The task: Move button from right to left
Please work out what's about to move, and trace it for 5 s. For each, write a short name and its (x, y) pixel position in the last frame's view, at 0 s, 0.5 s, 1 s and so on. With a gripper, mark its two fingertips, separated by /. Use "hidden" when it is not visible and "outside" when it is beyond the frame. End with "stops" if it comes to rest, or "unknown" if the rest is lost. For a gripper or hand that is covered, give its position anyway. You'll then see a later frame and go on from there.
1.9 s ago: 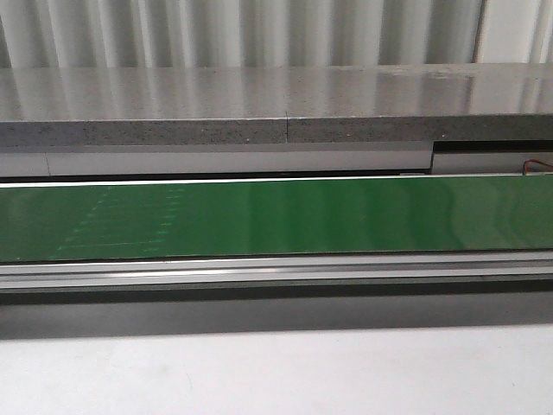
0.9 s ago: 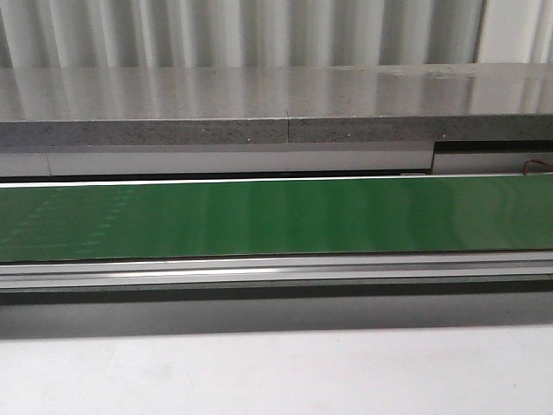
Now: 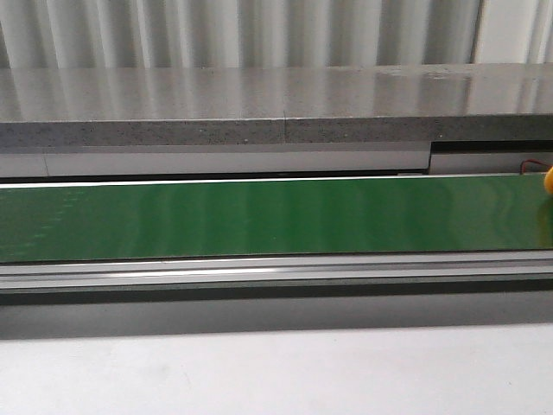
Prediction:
yellow push button switch: (551, 182) (544, 188) (525, 196) (502, 200) (471, 200) (439, 201) (410, 202) (379, 203) (348, 203) (314, 204) (280, 205)
robot's left gripper: outside outside outside outside outside outside outside outside outside outside/(50, 109) (186, 151)/(240, 139)

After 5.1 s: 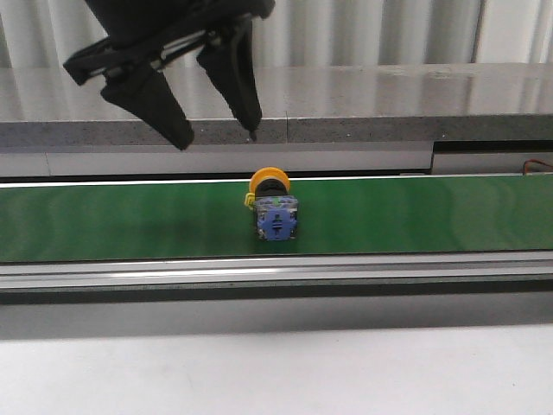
yellow push button switch: (273, 205) (242, 206) (236, 202) (168, 105) hidden hidden hidden hidden hidden hidden hidden
robot's left gripper: (199, 168)/(253, 156) (224, 238)/(276, 228) (235, 239)/(267, 233) (123, 127)/(154, 122) outside outside outside outside outside outside outside

